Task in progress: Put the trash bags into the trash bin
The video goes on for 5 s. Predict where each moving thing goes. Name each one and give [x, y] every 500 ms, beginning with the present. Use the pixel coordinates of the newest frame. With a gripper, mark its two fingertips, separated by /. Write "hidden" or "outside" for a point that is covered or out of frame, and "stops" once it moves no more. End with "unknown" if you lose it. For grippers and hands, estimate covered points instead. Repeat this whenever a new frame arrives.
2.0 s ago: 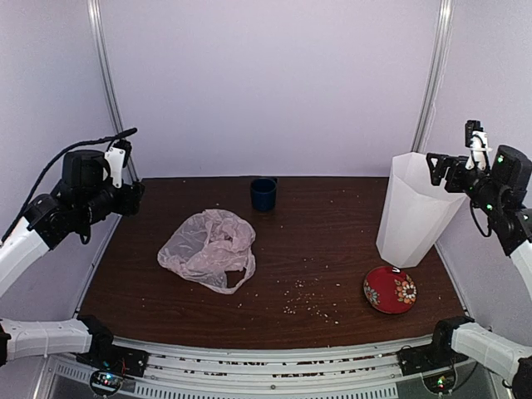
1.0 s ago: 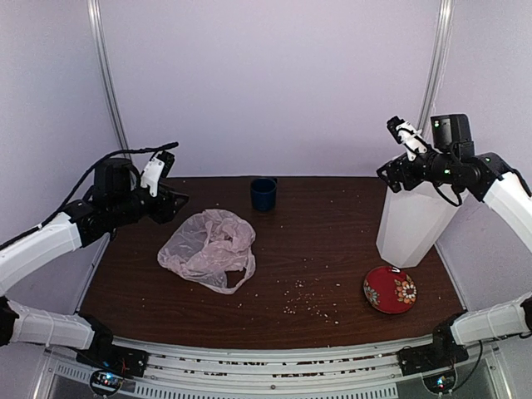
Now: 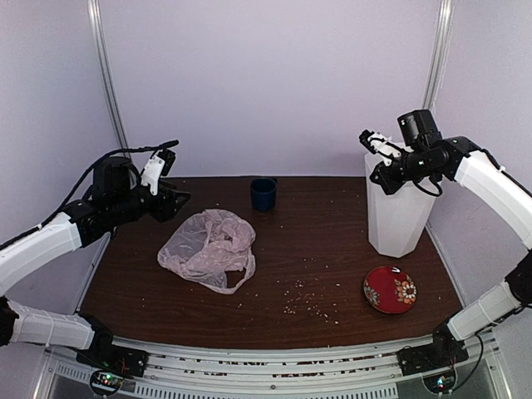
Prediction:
pink plastic bag: [209, 248] [209, 248] [209, 248] [209, 248] [209, 248] [209, 248] [211, 246] [206, 241] [177, 242] [174, 265] [185, 272]
white faceted trash bin: [400, 199] [357, 201] [340, 204] [332, 204] stops
robot's left gripper: [177, 188]/[190, 197] [176, 187]/[189, 196] [177, 188]/[190, 197] [178, 190]/[191, 198] [189, 206]/[202, 214] [201, 222]/[214, 224] [213, 228]/[216, 228] [188, 169]/[188, 169] [161, 191]/[161, 191] [161, 206]/[161, 206] [161, 223]/[161, 223]
robot's right gripper: [372, 179]/[373, 178] [324, 188]/[324, 187] [317, 191]/[317, 191] [313, 193]/[313, 192] [314, 196]/[319, 181] [280, 258]/[281, 241] [271, 284]/[274, 270] [269, 283]/[275, 268] [239, 280]/[252, 263] [220, 280]/[235, 268] [234, 271]/[235, 271]

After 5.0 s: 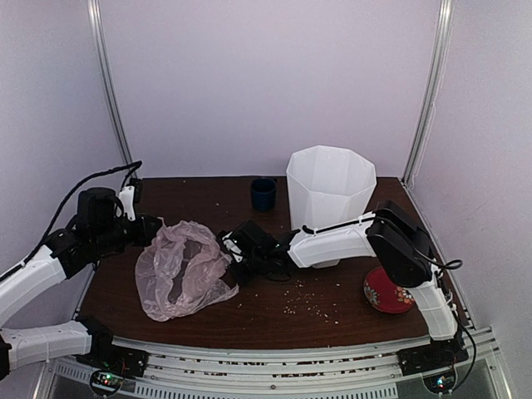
pink plastic bag: [184, 271] [203, 281] [204, 282] [205, 282] [205, 282] [205, 282] [205, 282] [184, 196] [176, 149] [187, 221] [168, 155]
robot's left gripper: [161, 223]/[161, 223] [165, 251]/[180, 250] [152, 265]/[169, 258] [166, 263]/[179, 253] [174, 262]/[183, 250] [177, 271]/[186, 260] [178, 273]/[183, 267] [165, 209]/[165, 209] [122, 135]/[122, 135] [133, 182]/[133, 182] [77, 109]/[77, 109]
robot's right gripper: [234, 271]/[235, 271] [245, 254]/[245, 253] [250, 259]/[250, 258] [249, 258]/[250, 258] [249, 259]/[249, 259] [249, 259]/[249, 259] [249, 259]/[249, 259] [236, 222]/[236, 222] [253, 88]/[253, 88] [218, 256]/[218, 256] [266, 53]/[266, 53]

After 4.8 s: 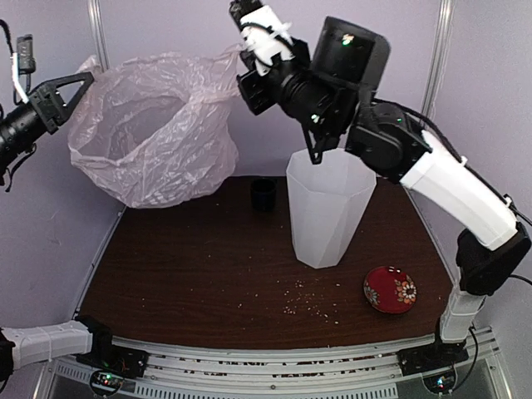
pink plastic bag: [155, 130] [194, 207] [181, 133] [164, 110] [193, 224] [166, 105] [154, 86] [171, 134] [196, 132] [199, 234] [190, 262]
robot's left gripper: [94, 77]/[94, 77] [149, 246]/[149, 246] [112, 69]/[112, 69] [103, 150]/[103, 150] [117, 181]/[117, 181] [74, 2]/[74, 2] [155, 267]/[155, 267] [97, 98]/[97, 98] [62, 89]/[62, 89] [125, 222]/[125, 222] [140, 200]/[140, 200]
robot's right gripper: [244, 56]/[244, 56] [250, 288]/[250, 288] [261, 48]/[261, 47] [240, 175]/[241, 175] [231, 204]/[231, 204] [264, 16]/[264, 16] [254, 290]/[254, 289] [243, 87]/[243, 87] [269, 58]/[269, 58] [264, 291]/[264, 290] [236, 226]/[236, 226]

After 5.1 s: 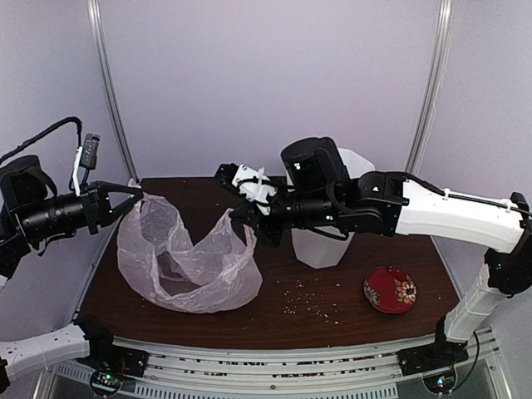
pink plastic bag: [188, 262] [198, 235] [226, 166] [233, 95] [305, 93] [332, 115] [355, 100] [345, 125] [335, 133] [336, 155] [330, 159]
robot's left gripper: [144, 192]/[144, 192] [177, 177]/[177, 177] [200, 88]/[200, 88] outside [311, 25]/[311, 25] [314, 31]/[314, 31] [329, 35]/[329, 35] [311, 72]/[311, 72] [232, 26]/[232, 26] [273, 73]/[273, 73] [270, 61]/[270, 61]
robot's right gripper: [232, 214]/[232, 214] [236, 155]/[236, 155] [244, 76]/[245, 76] [294, 6]/[294, 6] outside [381, 33]/[381, 33] [421, 9]/[421, 9] [356, 48]/[366, 44] [386, 65]/[415, 52] [384, 79]/[405, 66] [344, 56]/[363, 51]

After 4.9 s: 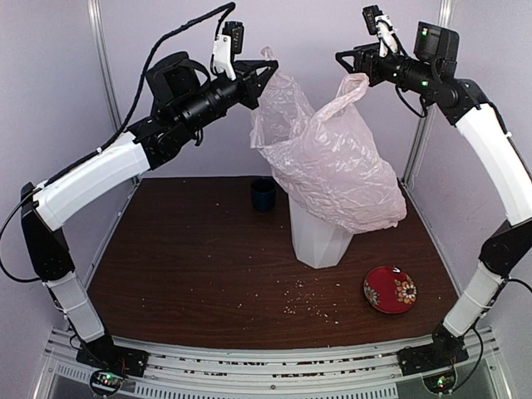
pink plastic bag: [332, 158] [318, 164] [310, 170] [294, 169] [296, 148] [302, 139] [306, 144] [320, 147] [322, 146] [318, 150] [317, 152]
robot's left gripper: [276, 65]/[276, 65] [263, 71]/[263, 71] [264, 76]/[264, 76] [263, 78]/[263, 78] [265, 77]/[265, 77] [268, 70]/[268, 70] [298, 67]/[298, 67] [326, 78]/[326, 78] [318, 70]/[318, 70] [313, 77]/[313, 77] [308, 74]/[308, 74]
robot's right gripper: [340, 55]/[357, 50] [400, 140]/[423, 126] [397, 228]/[403, 195] [363, 234]/[364, 206] [355, 134]/[358, 129] [337, 163]/[339, 159] [337, 171]/[347, 160] [386, 141]/[405, 129] [363, 169]/[374, 160] [356, 172]/[365, 164] [380, 175]/[390, 161]

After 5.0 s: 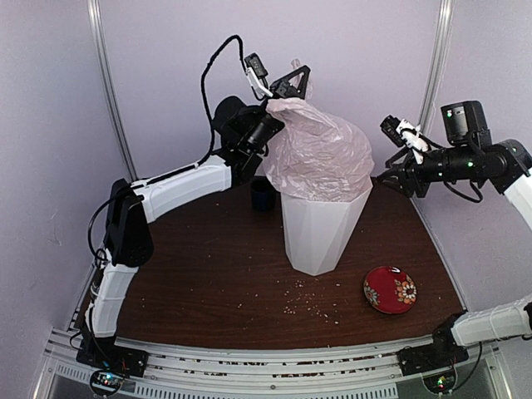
pink plastic bag: [318, 151] [321, 149] [322, 153] [317, 160] [319, 165] [321, 166] [322, 165] [324, 163] [330, 161] [329, 163] [329, 167]
robot's left gripper: [307, 70]/[307, 70] [302, 55]/[302, 55] [306, 88]/[306, 88] [291, 100]/[291, 100] [309, 98]/[309, 98] [311, 111]/[311, 111] [314, 111]/[314, 111] [313, 103]/[313, 103] [327, 95]/[327, 95] [316, 110]/[316, 110] [277, 137]/[277, 137]
robot's right gripper: [378, 179]/[387, 164] [347, 178]/[355, 165] [368, 158]/[371, 155] [343, 173]/[347, 169] [354, 184]/[368, 168] [359, 156]/[371, 132] [324, 135]/[343, 114] [329, 121]/[352, 100] [353, 110]/[361, 105] [355, 128]/[356, 127] [384, 121]/[385, 121]

